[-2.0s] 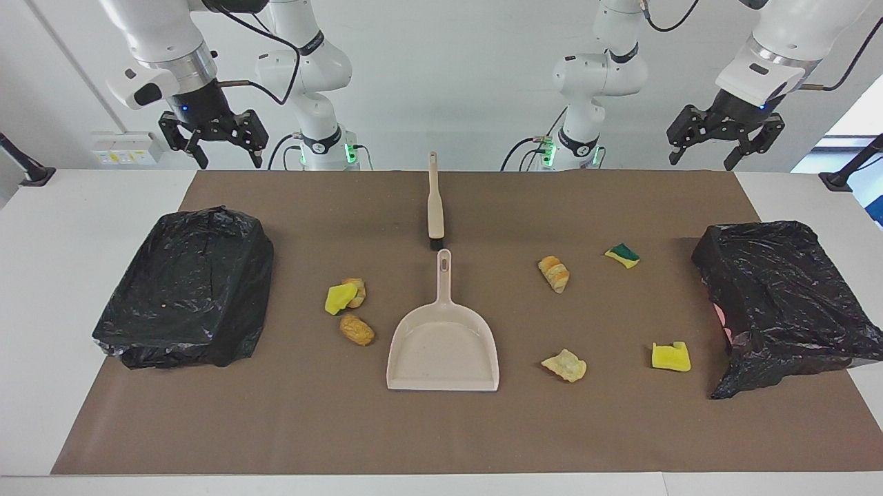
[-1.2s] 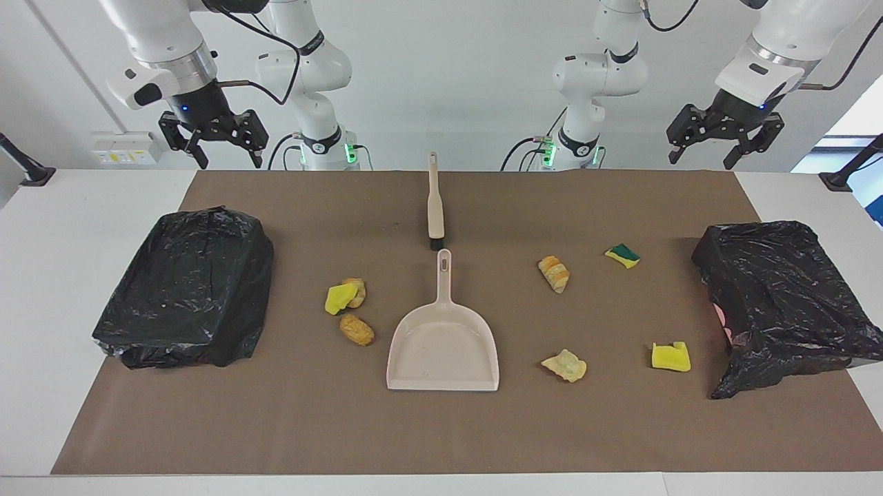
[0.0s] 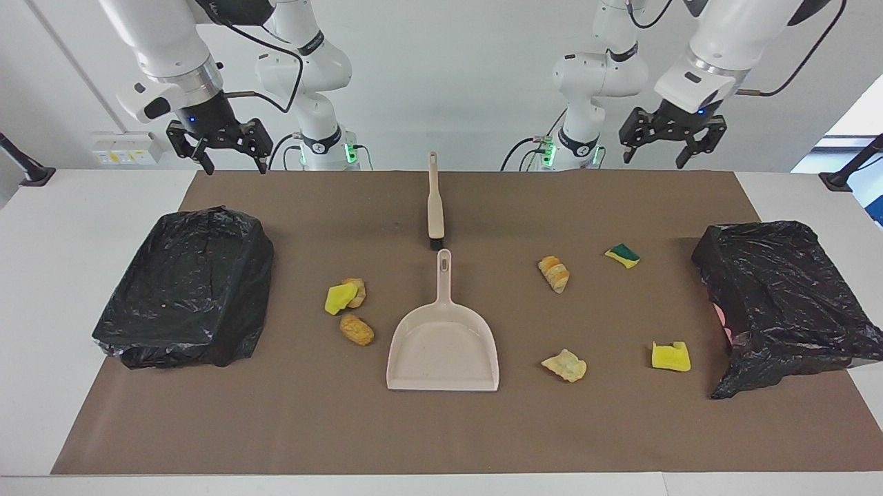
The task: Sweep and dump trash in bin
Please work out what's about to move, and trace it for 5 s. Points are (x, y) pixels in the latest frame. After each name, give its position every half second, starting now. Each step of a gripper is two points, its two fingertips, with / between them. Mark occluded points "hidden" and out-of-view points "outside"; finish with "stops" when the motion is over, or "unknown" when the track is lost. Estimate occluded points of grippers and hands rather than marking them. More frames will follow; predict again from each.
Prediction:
beige hand brush: (435, 207) (435, 207) (435, 207) (435, 207) (435, 207) (435, 207) (459, 210) (511, 217) (581, 225) (626, 226) (632, 227)
robot's left gripper: (624, 160)/(673, 165) (510, 160)/(553, 163) (450, 164)/(487, 166) (421, 177)/(454, 177) (419, 177)/(451, 178) (426, 181)/(445, 182) (440, 179)/(448, 179) (492, 187)/(501, 185) (554, 198)/(562, 193) (602, 201)/(610, 195) (608, 206)/(616, 201)
robot's right gripper: (214, 173)/(263, 172) (237, 218)/(283, 216) (281, 263)/(325, 262) (314, 275)/(356, 276) (323, 275)/(365, 276) (334, 273)/(376, 273) (338, 272)/(380, 272) (365, 269)/(406, 270) (396, 276)/(436, 278) (419, 274)/(458, 275) (419, 275)/(455, 275)

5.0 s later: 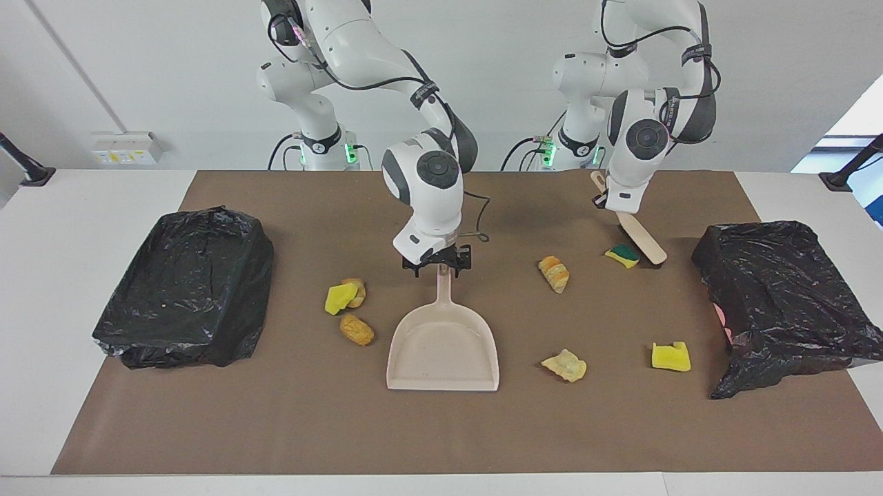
beige dustpan: (443, 339) (440, 339) (446, 340) (455, 324) (458, 299) (469, 279) stops
beige hand brush: (632, 227) (581, 240) (588, 247) (661, 282) (702, 327) (660, 343) (614, 345) (571, 325) (531, 289) (521, 260) (586, 255)
yellow sponge: (671, 357) (671, 357) (671, 357) (671, 357) (671, 357) (631, 357) (587, 350) (544, 328) (496, 293) (480, 280) (479, 278)
green and yellow sponge: (622, 255) (571, 264) (567, 269) (574, 272) stops
striped croissant piece: (553, 273) (553, 273) (545, 276) (545, 276) (545, 276) (545, 276) (545, 276) (545, 276) (542, 266) (540, 259) (539, 259)
pale bread piece: (564, 365) (564, 365) (564, 365) (564, 365) (564, 365) (564, 365) (564, 365) (531, 354) (509, 347) stops
robot's left gripper: (607, 206)/(616, 201) (562, 211)/(571, 209) (573, 213)/(582, 211) (644, 242)/(654, 241) (688, 294)/(700, 293) (657, 306)/(668, 306) (615, 306)/(627, 309) (585, 296)/(595, 300) (546, 254)/(555, 259) (525, 225)/(535, 229) (569, 220)/(580, 219)
robot's right gripper: (419, 275)/(455, 275) (431, 277)/(444, 277) (432, 277)/(445, 276) (411, 270)/(423, 265) (395, 265)/(403, 256) (406, 255)/(411, 245) stops

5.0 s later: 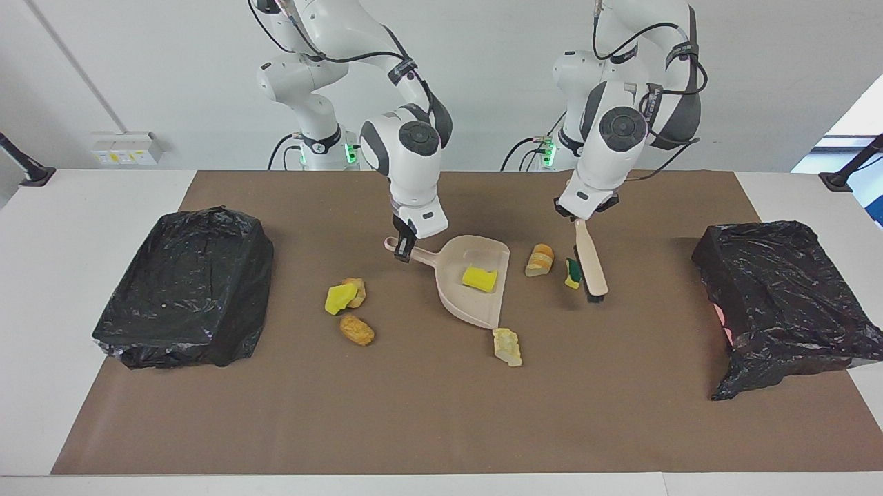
beige hand brush: (588, 255) (606, 236) (552, 237) (512, 246) (491, 248) (519, 271) (551, 308) (559, 335) (527, 331) (501, 297) (505, 289)
yellow sponge: (479, 278) (479, 276) (479, 276) (464, 283) (456, 285) (452, 292) stops
green and yellow sponge: (575, 273) (575, 273) (557, 276) (503, 286) (480, 291) (479, 305) (473, 310) (473, 311) (475, 307) (490, 280) (491, 278)
striped croissant piece: (539, 259) (539, 259) (537, 259) (472, 266) (456, 270) (455, 277) (455, 281) (455, 282) (456, 282) (460, 278) (461, 276)
pale bread piece: (506, 346) (506, 346) (506, 346) (506, 346) (506, 346) (506, 346) (506, 346) (505, 345) (500, 336) (486, 295) (484, 296)
robot's left gripper: (570, 220)/(580, 218) (581, 209)/(589, 204) (530, 214)/(538, 210) (495, 219)/(504, 218) (475, 216)/(485, 215) (509, 237)/(519, 237) (556, 273)/(566, 275) (565, 300)/(576, 303) (541, 295)/(551, 300) (521, 260)/(530, 266) (521, 253)/(531, 258)

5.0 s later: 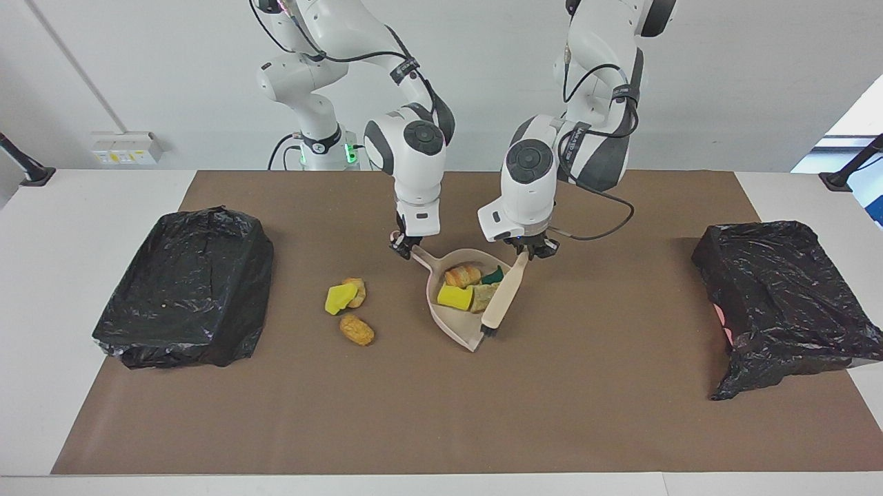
beige dustpan: (466, 292) (465, 292) (438, 293) (386, 291) (294, 296) (211, 280) (152, 260) (134, 254) (137, 254) (129, 251) (114, 224)
beige hand brush: (505, 289) (512, 293) (540, 265) (516, 231) (479, 201) (468, 190) stops
yellow sponge: (454, 296) (452, 296) (427, 298) (374, 295) (280, 299) (197, 283) (138, 263) (123, 259) (163, 271) (180, 279) (173, 283)
green and yellow sponge: (491, 278) (491, 279) (470, 281) (425, 280) (342, 285) (263, 268) (203, 247) (183, 240) (201, 244) (219, 238) (222, 237)
striped croissant piece: (461, 276) (459, 276) (436, 277) (388, 275) (301, 277) (219, 262) (158, 242) (138, 237) (168, 244) (196, 249) (199, 249)
pale bread piece: (484, 296) (484, 296) (461, 299) (410, 300) (317, 306) (234, 288) (177, 267) (163, 260) (195, 274) (215, 282) (217, 282)
robot's left gripper: (521, 253)/(531, 258) (522, 256)/(532, 259) (542, 225)/(553, 226) (505, 196)/(515, 196) (468, 172)/(477, 172) (457, 165)/(466, 164) (455, 166)/(464, 166) (455, 168)/(464, 167) (451, 169)/(470, 168) (456, 189)/(490, 192) (504, 238)/(545, 242)
robot's right gripper: (406, 258)/(414, 250) (406, 258)/(414, 250) (379, 255)/(388, 247) (323, 245)/(335, 237) (234, 244)/(249, 236) (148, 234)/(163, 225) (73, 207)/(89, 199) (45, 211)/(59, 202) (46, 222)/(56, 211) (35, 222)/(43, 210) (11, 184)/(21, 172)

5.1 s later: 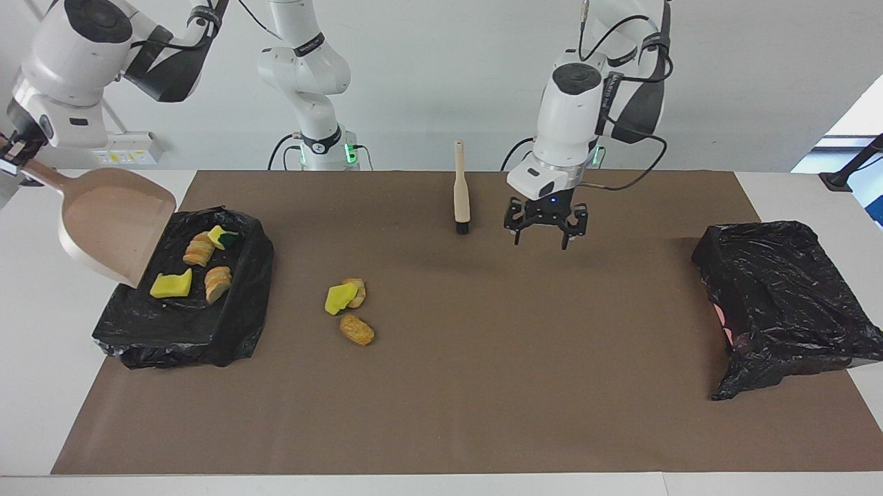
beige dustpan: (112, 219) (190, 227) (285, 262) (376, 297) (429, 322) (470, 337) (484, 338) stops
robot's left gripper: (518, 242)/(561, 247) (607, 218)/(659, 220) (643, 169)/(695, 175) (661, 174)/(713, 180) (673, 171)/(727, 177) stops
robot's right gripper: (11, 172)/(22, 161) (101, 170)/(115, 162) (232, 195)/(247, 190) (348, 226)/(362, 224) (426, 255)/(441, 256) (463, 277)/(477, 277) (472, 276)/(486, 277) (453, 267)/(493, 268) (427, 205)/(469, 206) (431, 167)/(467, 169) (445, 160)/(477, 163)

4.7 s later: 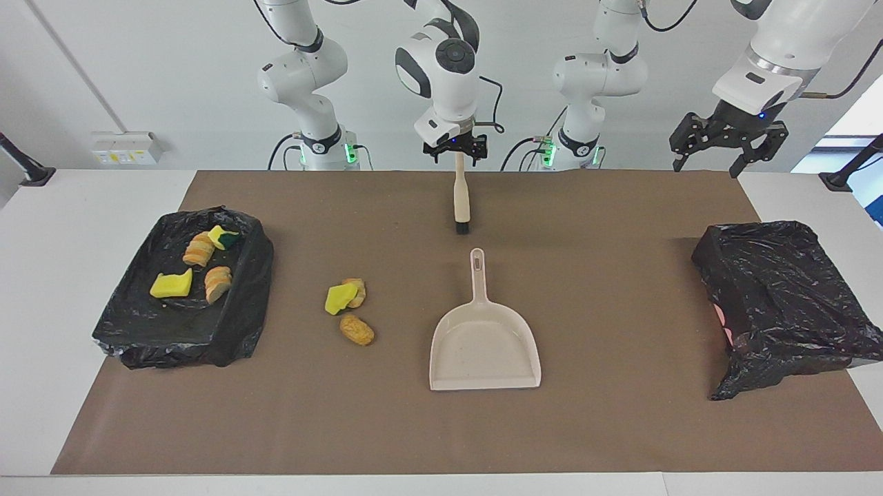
beige dustpan: (484, 339) (484, 339) (484, 339) (484, 339) (484, 339) (484, 339) (476, 341) (466, 342) (457, 321) (453, 296) (455, 281)
beige hand brush: (461, 192) (461, 192) (461, 192) (458, 191) (443, 190) (399, 199) (338, 228) (309, 275) (311, 288) (343, 282) (388, 274)
yellow sponge scrap: (339, 298) (339, 298) (339, 298) (339, 298) (339, 298) (339, 298) (339, 298) (339, 298) (339, 298) (363, 287) (423, 277)
small tan bread piece: (353, 292) (353, 292) (353, 292) (353, 292) (353, 292) (353, 292) (353, 292) (353, 292) (353, 292) (377, 285) (428, 263)
golden bread roll: (356, 329) (356, 329) (356, 329) (356, 329) (356, 329) (356, 329) (356, 329) (356, 329) (356, 329) (368, 328) (388, 332)
robot's left gripper: (680, 168)/(732, 173) (665, 171)/(718, 178) (559, 213)/(607, 221) (479, 259)/(520, 264) (469, 278)/(509, 283) (463, 278)/(498, 282) (474, 282)/(487, 283) (482, 283)/(495, 287) (497, 267)/(508, 275) (502, 257)/(509, 266) (509, 250)/(514, 260)
robot's right gripper: (439, 161)/(473, 164) (446, 161)/(477, 164) (444, 158)/(474, 160) (455, 160)/(464, 161) (451, 161)/(460, 162) (405, 155)/(414, 156) (337, 186)/(348, 186) (304, 233)/(316, 234) (306, 244)/(317, 245) (338, 237)/(349, 237) (390, 233)/(400, 233)

